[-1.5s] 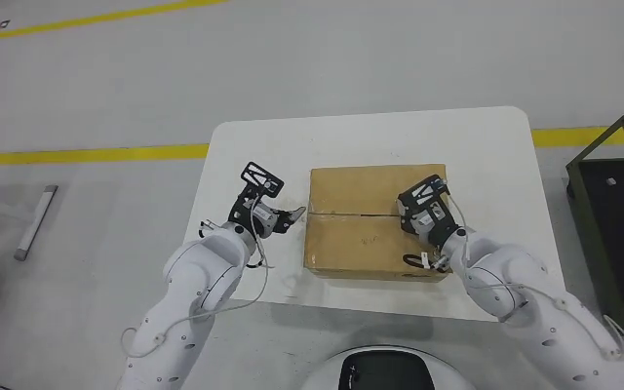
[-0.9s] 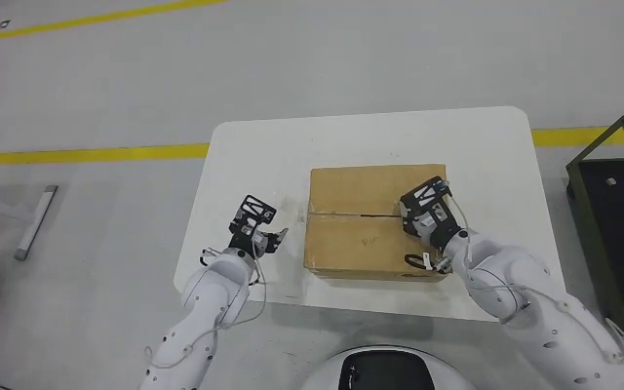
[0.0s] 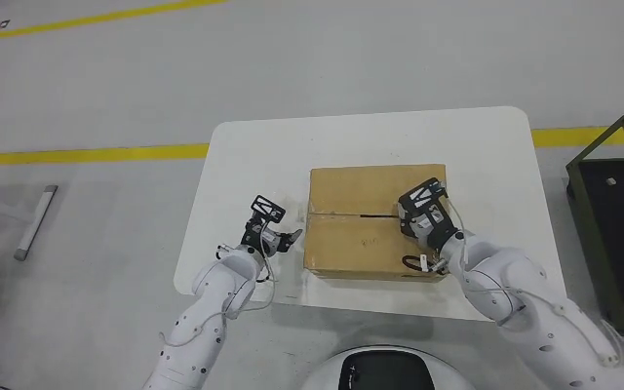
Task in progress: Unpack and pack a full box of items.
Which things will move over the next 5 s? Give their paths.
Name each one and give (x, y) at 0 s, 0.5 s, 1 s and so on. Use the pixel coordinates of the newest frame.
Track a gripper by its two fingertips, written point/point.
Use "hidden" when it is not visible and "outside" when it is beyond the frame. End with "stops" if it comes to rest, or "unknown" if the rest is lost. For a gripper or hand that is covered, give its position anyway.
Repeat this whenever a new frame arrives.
clear packing tape strip: (302, 215) (305, 212) (308, 209) (312, 206) (322, 204) (331, 205) (339, 206) (346, 207) stops
robot's left gripper: (258, 207)/(304, 235) (258, 199)/(307, 223) (259, 192)/(310, 214) (269, 185)/(320, 210) (282, 174)/(334, 203) (312, 169)/(363, 206) (354, 174)/(403, 220) (364, 164)/(418, 213) (291, 171)/(346, 200) (301, 170)/(353, 202) (332, 167)/(382, 205)
robot's right gripper: (395, 205)/(395, 204) (395, 206)/(395, 206) (396, 207)/(397, 207) (396, 208)/(396, 208) (423, 186)/(424, 186) (476, 172)/(477, 172) (517, 179)/(518, 179) (530, 186)/(531, 186) (517, 178)/(517, 178) (517, 172)/(518, 172) (534, 164)/(534, 164)

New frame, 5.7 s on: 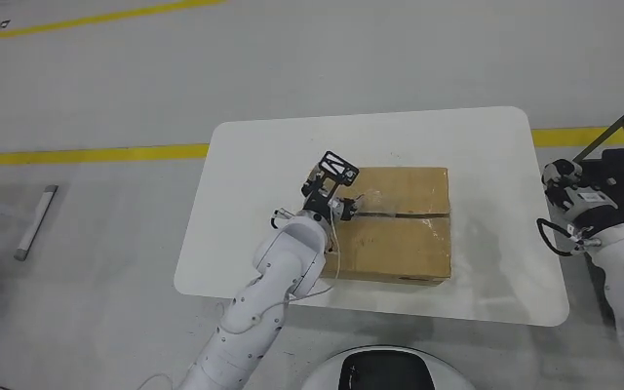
robot's left gripper: (313, 167)/(365, 202) (339, 172)/(388, 213) (373, 172)/(420, 220) (356, 158)/(410, 200) (220, 170)/(284, 182) (166, 195)/(233, 194) (161, 197)/(229, 195) stops
robot's right gripper: (544, 165)/(545, 165) (559, 168)/(559, 168) (580, 170)/(580, 170) (576, 172)/(577, 172) (484, 167)/(485, 166) (425, 172)/(425, 172) (375, 189)/(376, 188) (310, 202)/(311, 202) (320, 208)/(321, 208) (339, 205)/(339, 204) (366, 208)/(366, 208)

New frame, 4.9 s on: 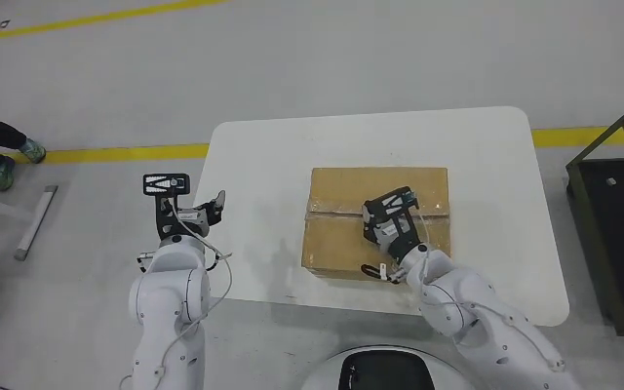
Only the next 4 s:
robot's left gripper: (161, 197)/(229, 195) (161, 197)/(229, 195) (161, 197)/(229, 195) (161, 197)/(229, 195) (161, 197)/(229, 195) (161, 197)/(229, 195) (177, 196)/(245, 192) (199, 215)/(264, 219) (204, 220)/(267, 226)
robot's right gripper: (361, 207)/(361, 207) (395, 207)/(396, 206) (422, 206)/(423, 206) (392, 194)/(393, 194) (426, 199)/(426, 199) (437, 197)/(437, 197) (489, 176)/(490, 176) (541, 235)/(542, 235) (527, 253)/(561, 247)

